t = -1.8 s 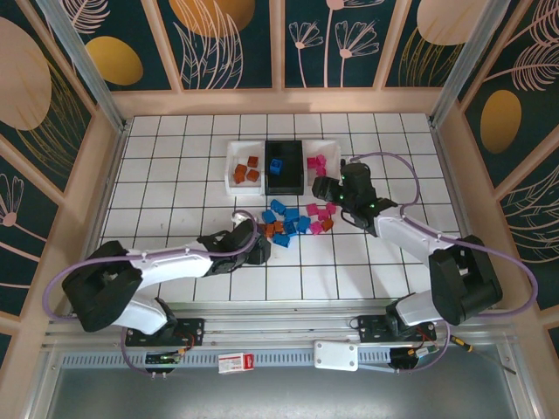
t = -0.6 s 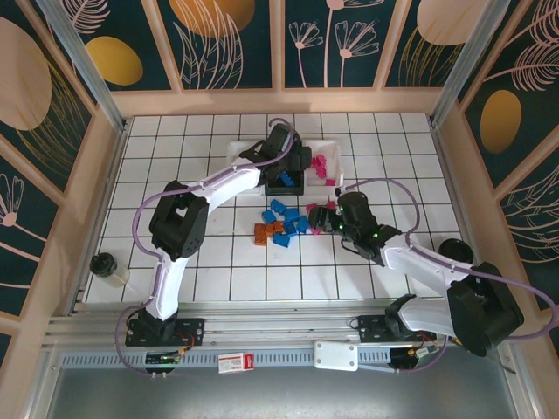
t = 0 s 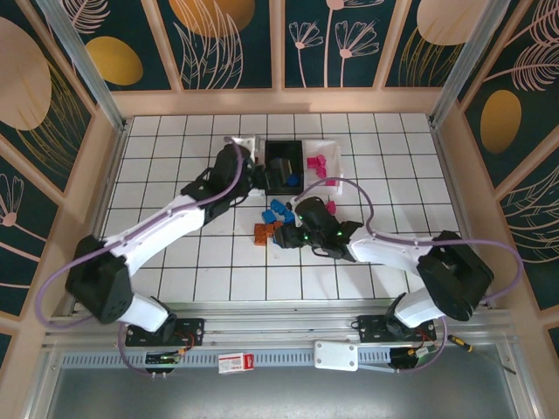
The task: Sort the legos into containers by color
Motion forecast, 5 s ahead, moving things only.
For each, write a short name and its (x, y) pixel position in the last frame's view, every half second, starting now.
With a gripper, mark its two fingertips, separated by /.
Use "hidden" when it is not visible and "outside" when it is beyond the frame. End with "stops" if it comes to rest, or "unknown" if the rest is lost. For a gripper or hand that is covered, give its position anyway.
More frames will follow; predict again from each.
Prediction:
blue lego brick: (281, 239) hidden hidden hidden hidden hidden (282, 175) hidden hidden hidden hidden
left gripper: (286, 164)/(287, 180) (254, 197)/(257, 212) (251, 200)/(253, 215) (250, 202)/(252, 216) (248, 205)/(251, 219) (250, 215)/(251, 230) (256, 225)/(256, 238) (264, 234)/(261, 245) (264, 237)/(260, 248) (259, 216)/(257, 227) (256, 182)/(256, 192)
right gripper: (276, 244)/(277, 230) (270, 253)/(267, 240) (266, 261)/(263, 248) (269, 255)/(267, 244) (273, 222)/(273, 212) (273, 171)/(273, 160) (273, 169)/(273, 155) (277, 176)/(277, 162) (284, 185)/(284, 171) (285, 202)/(285, 187) (282, 222)/(282, 207)

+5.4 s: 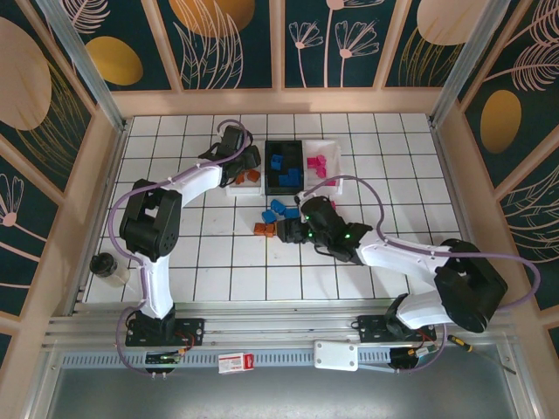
orange lego brick: (269, 230) (269, 230) (269, 230) (267, 253) stops
orange lego brick: (278, 228) hidden (278, 228) (275, 251) stops
blue lego brick: (268, 216) (268, 216) (268, 216) (266, 239) stops
blue lego brick: (278, 207) (278, 207) hidden hidden hidden hidden hidden hidden (278, 173) hidden (277, 172)
blue lego brick: (292, 215) hidden hidden hidden hidden hidden (284, 240) stops
blue lego brick: hidden (290, 229) (290, 229) (290, 253) stops
left gripper: (253, 154)/(256, 164) (255, 160)/(260, 175) (244, 196)/(249, 209) (241, 203)/(246, 217) (240, 204)/(246, 218) (240, 204)/(245, 218) (240, 205)/(245, 219) (242, 208)/(246, 223) (248, 214)/(249, 228) (259, 223)/(258, 237) (254, 220)/(253, 231)
right gripper: (279, 238)/(279, 223) (271, 232)/(270, 218) (273, 218)/(269, 205) (270, 241)/(268, 231) (271, 234)/(270, 224) (273, 227)/(271, 217) (274, 216)/(272, 206) (272, 189)/(271, 177) (271, 172)/(270, 158) (276, 188)/(275, 174) (288, 198)/(287, 184)

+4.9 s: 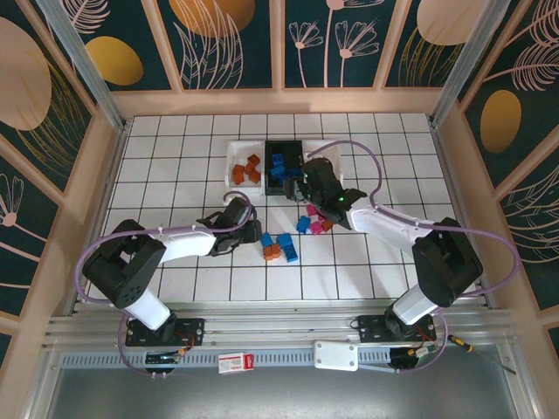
blue lego brick: (290, 253) (290, 253) (290, 253) hidden hidden hidden hidden hidden hidden (293, 167) (293, 167)
left gripper: (256, 227)/(255, 237) (246, 193)/(246, 204) (247, 164)/(249, 175) (256, 152)/(260, 165) (254, 172)/(259, 186) (249, 191)/(254, 205) (247, 196)/(251, 210) (245, 202)/(249, 216) (247, 209)/(250, 224) (265, 234)/(265, 249) (275, 254)/(271, 268)
right gripper: (286, 196)/(286, 182) (294, 205)/(293, 191) (297, 219)/(297, 205) (285, 249)/(283, 235) (282, 269)/(278, 255) (288, 266)/(284, 256) (293, 256)/(290, 246) (290, 213)/(288, 203) (278, 171)/(277, 159) (282, 183)/(281, 169) (291, 198)/(291, 184)

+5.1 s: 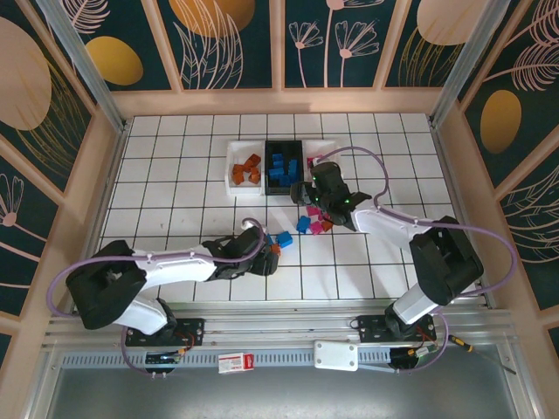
orange lego brick: (327, 224) (327, 224) (327, 224) (327, 224) (327, 224) hidden hidden hidden hidden (300, 197) hidden
left gripper: (275, 256)/(270, 270) (276, 251)/(272, 261) (268, 249)/(265, 258) (246, 168)/(248, 179) (248, 155)/(250, 165) (252, 143)/(256, 157) (264, 187)/(266, 202) (259, 197)/(262, 212) (256, 200)/(259, 214) (241, 200)/(245, 215) (232, 206)/(237, 221)
right gripper: (293, 200)/(293, 186) (296, 201)/(296, 187) (297, 201)/(297, 187) (302, 206)/(304, 192) (304, 217)/(305, 203) (308, 220)/(311, 206) (318, 226)/(321, 213) (320, 228)/(324, 218) (329, 229)/(332, 220) (307, 209)/(310, 200) (250, 175)/(250, 166)

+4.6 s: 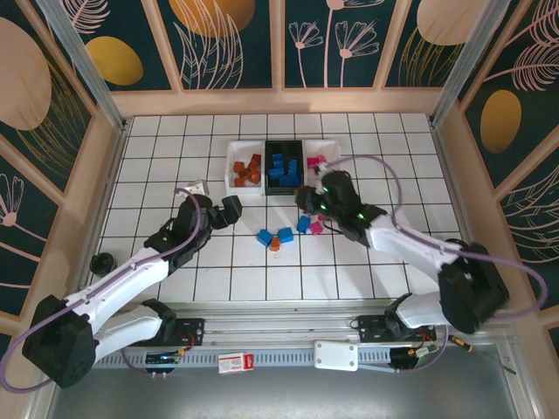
orange lego brick: (300, 197) hidden hidden hidden (238, 165) stops
pink lego brick: (316, 228) (316, 228) (316, 228) (316, 228) (316, 228) hidden hidden hidden hidden (328, 168) (328, 168)
left gripper: (236, 200)/(240, 215) (231, 208)/(236, 223) (231, 210)/(236, 225) (234, 212)/(238, 226) (236, 213)/(241, 228) stops
right gripper: (299, 202)/(301, 193) (238, 168)/(238, 160) (235, 170)/(234, 157) (270, 204)/(268, 190) (304, 237)/(302, 223) (309, 233)/(308, 223) (308, 224)/(308, 215) (308, 183)/(309, 174) (311, 176)/(313, 165) (316, 196)/(320, 182) (323, 209)/(328, 196)

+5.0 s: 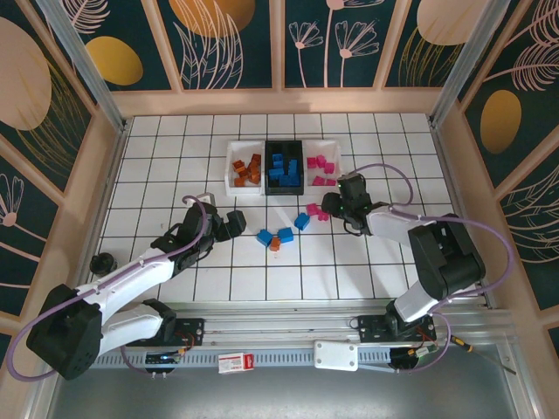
left gripper: (240, 214)/(245, 229) (240, 214)/(245, 229) (241, 215)/(246, 230) (244, 217)/(247, 232) (259, 218)/(260, 233) (306, 216)/(302, 232) (311, 220)/(304, 234) (301, 211)/(296, 222) (285, 165)/(284, 176) (291, 157)/(290, 171) (275, 181)/(275, 195)
right gripper: (323, 209)/(328, 196) (328, 209)/(332, 201) (333, 202)/(337, 193) (316, 171)/(320, 162) (308, 169)/(312, 157) (326, 187)/(330, 174) (337, 192)/(342, 179) (338, 193)/(343, 179) (328, 209)/(332, 195) (294, 239)/(295, 225) (286, 241)/(286, 227)

